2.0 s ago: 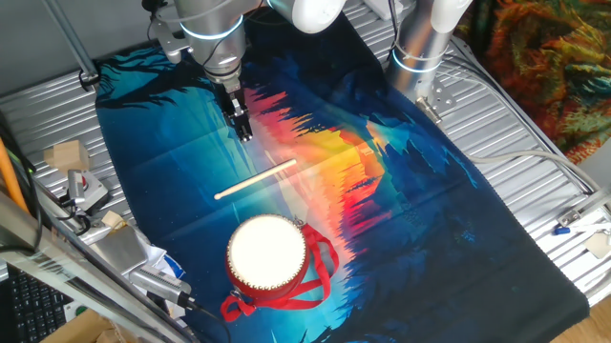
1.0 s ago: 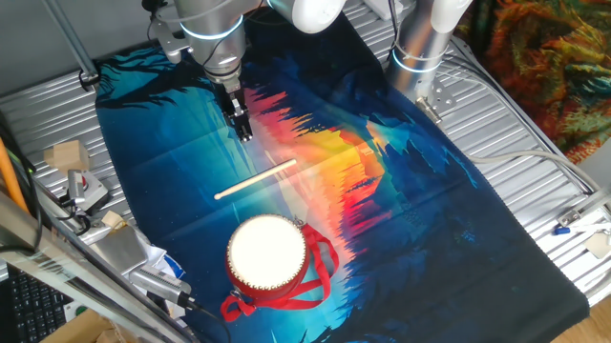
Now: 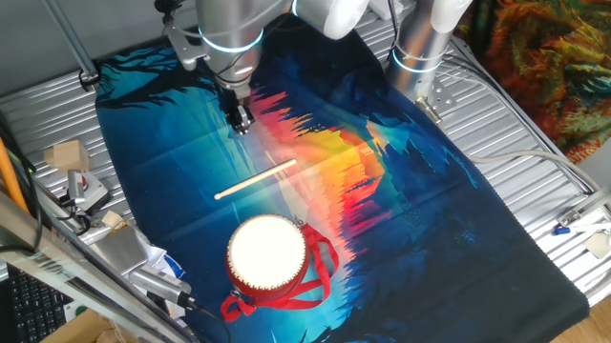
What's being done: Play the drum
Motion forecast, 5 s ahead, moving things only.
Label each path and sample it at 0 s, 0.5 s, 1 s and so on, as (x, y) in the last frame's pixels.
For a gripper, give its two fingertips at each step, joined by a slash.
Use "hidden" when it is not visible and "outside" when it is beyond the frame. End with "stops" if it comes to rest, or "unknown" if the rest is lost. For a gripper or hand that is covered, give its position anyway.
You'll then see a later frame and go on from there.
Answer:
gripper: (236, 134)/(230, 123) (235, 134)/(235, 134) (235, 141)/(235, 141) (235, 140)/(235, 140) (236, 139)/(236, 139) (235, 140)/(235, 140) (235, 139)/(235, 139) (236, 139)/(236, 139) (238, 145)/(238, 145) (245, 164)/(245, 164) (248, 171)/(246, 166)

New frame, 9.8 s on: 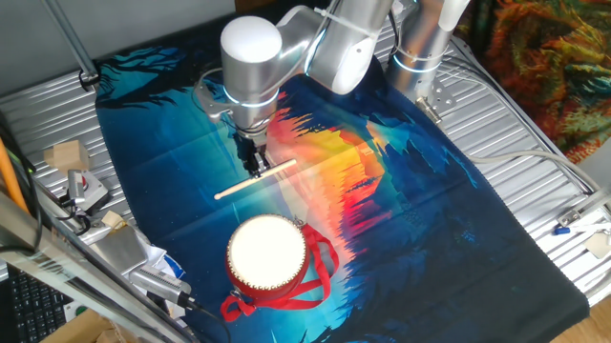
wooden drumstick: (256, 179) (256, 179) (256, 179) (256, 179) (256, 179) (255, 178) (256, 177) (257, 178) (262, 176) (269, 172) (274, 169)
gripper: (252, 176)/(248, 170) (252, 175)/(248, 169) (251, 176)/(247, 170) (249, 178)/(245, 172) (249, 185)/(245, 180) (251, 185)/(247, 179) (251, 183)/(249, 180) (253, 182)/(251, 179) (257, 183)/(255, 180) (263, 173)/(261, 169) (270, 174)/(268, 170)

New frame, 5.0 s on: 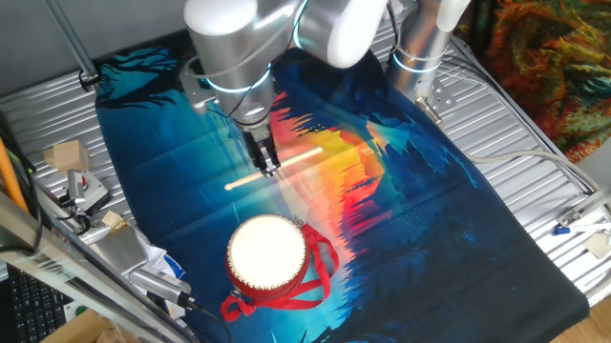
wooden drumstick: (274, 169) (286, 175) (289, 175) (275, 165) (259, 155) (253, 145) (266, 149) (283, 156) (297, 167) (306, 185) (314, 204)
gripper: (267, 173)/(265, 169) (281, 178)/(279, 174) (288, 184)/(286, 179) (273, 172)/(271, 168) (256, 163)/(253, 159) (246, 152)/(243, 149) (248, 149)/(245, 146) (267, 150)/(264, 146) (295, 175)/(292, 171) (310, 210)/(308, 205) (315, 220)/(312, 215)

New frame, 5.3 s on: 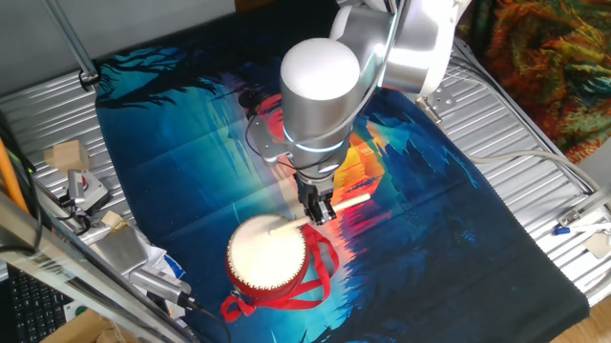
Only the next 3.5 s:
wooden drumstick: (320, 214) (319, 218) (319, 222) (319, 218) (319, 214) (320, 210) (321, 202) (322, 197)
gripper: (315, 219)/(312, 214) (315, 221)/(313, 217) (316, 226)/(313, 222) (317, 219)/(314, 214) (317, 215)/(315, 211) (317, 213)/(314, 209) (319, 204)/(315, 199) (320, 201)/(316, 197)

